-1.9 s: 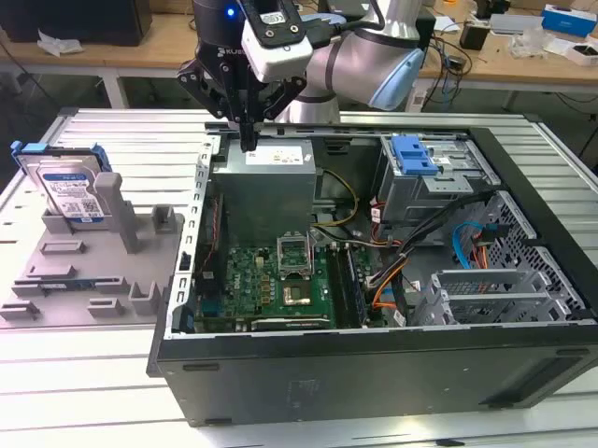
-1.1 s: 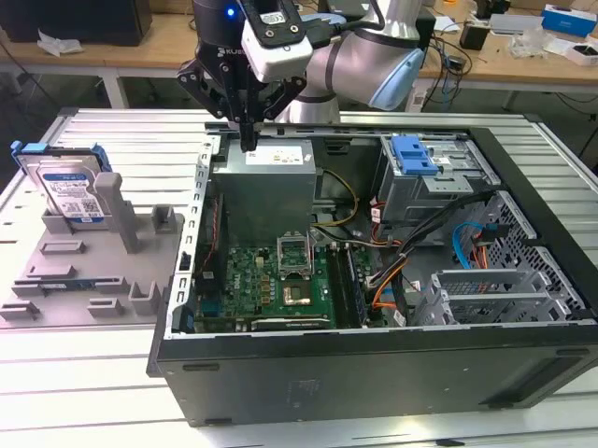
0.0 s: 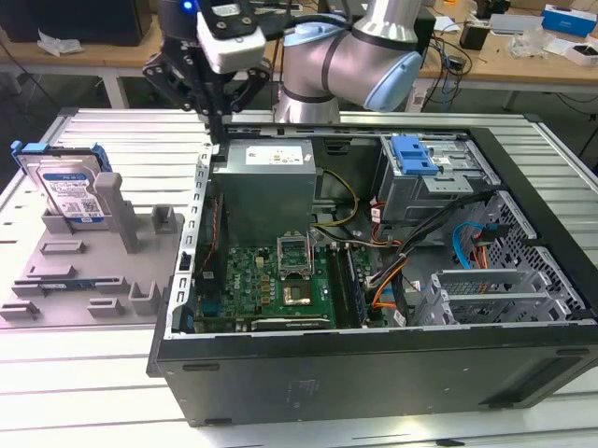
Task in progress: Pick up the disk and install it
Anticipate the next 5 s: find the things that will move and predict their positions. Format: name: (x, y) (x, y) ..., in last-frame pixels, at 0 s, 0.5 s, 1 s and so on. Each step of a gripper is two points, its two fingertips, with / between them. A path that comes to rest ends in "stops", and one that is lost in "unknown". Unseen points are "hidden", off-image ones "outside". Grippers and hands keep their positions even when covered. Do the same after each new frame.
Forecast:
gripper: (211, 145)/(211, 145) (192, 140)/(192, 140) (177, 137)/(177, 137) (162, 133)/(162, 133) (146, 130)/(145, 130) (129, 127)/(128, 127) (113, 125)/(113, 125) (96, 125)/(96, 125) (82, 125)/(81, 125) (64, 125)/(64, 125) (53, 125)/(53, 125)

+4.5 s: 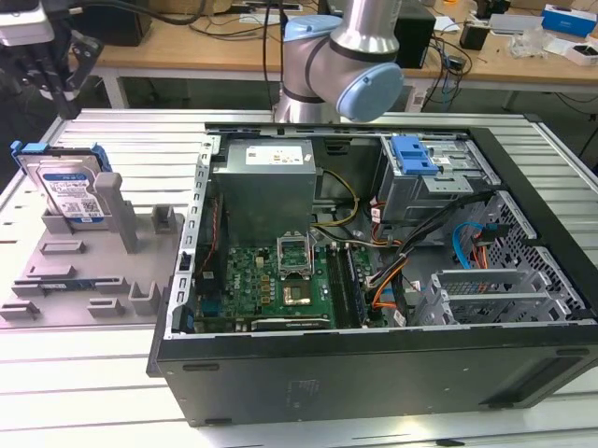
gripper: (64, 125)/(64, 125) (53, 125)/(53, 125) (53, 125)/(52, 125) (52, 125)/(51, 125) (51, 125)/(51, 125) stops

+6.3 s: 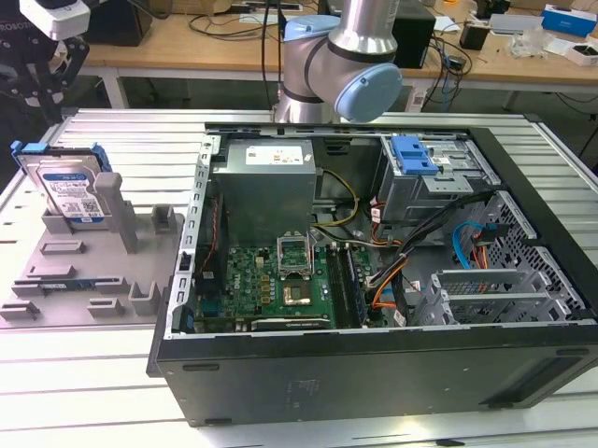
gripper: (48, 130)/(48, 130) (51, 131)/(46, 133) (63, 126)/(32, 138) (63, 127)/(33, 140) (64, 128)/(36, 142) (65, 129)/(40, 144) (65, 129)/(44, 146) (65, 130)/(45, 146) (65, 130)/(48, 147) stops

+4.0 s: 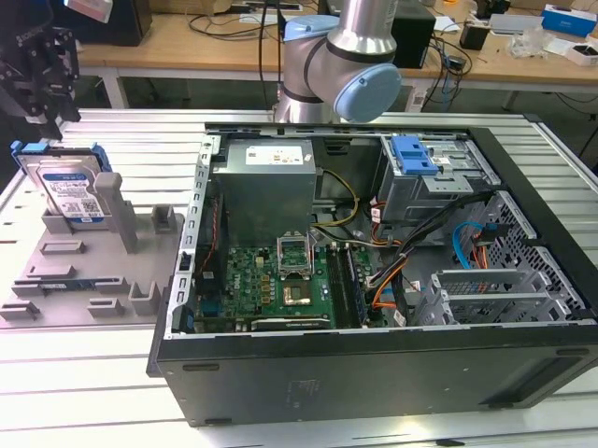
gripper: (65, 130)/(48, 147) (64, 131)/(50, 149) (64, 131)/(50, 149) (66, 129)/(53, 146) (66, 127)/(54, 144) (53, 129)/(40, 146) (40, 131)/(28, 148) (37, 134)/(24, 151) (36, 138)/(23, 155) (37, 143)/(26, 160) (39, 148)/(27, 165)

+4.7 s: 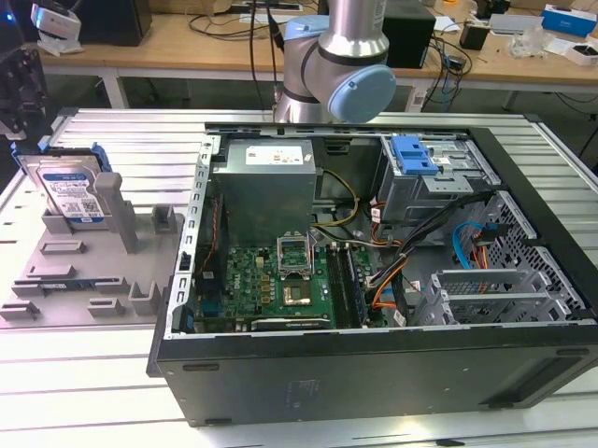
gripper: (38, 145)/(26, 162) (39, 149)/(28, 167) (39, 153)/(29, 170) (40, 156)/(29, 173) (40, 156)/(30, 174) (41, 157)/(30, 175) (41, 159)/(31, 176) (42, 161)/(32, 178) (43, 162)/(33, 180) stops

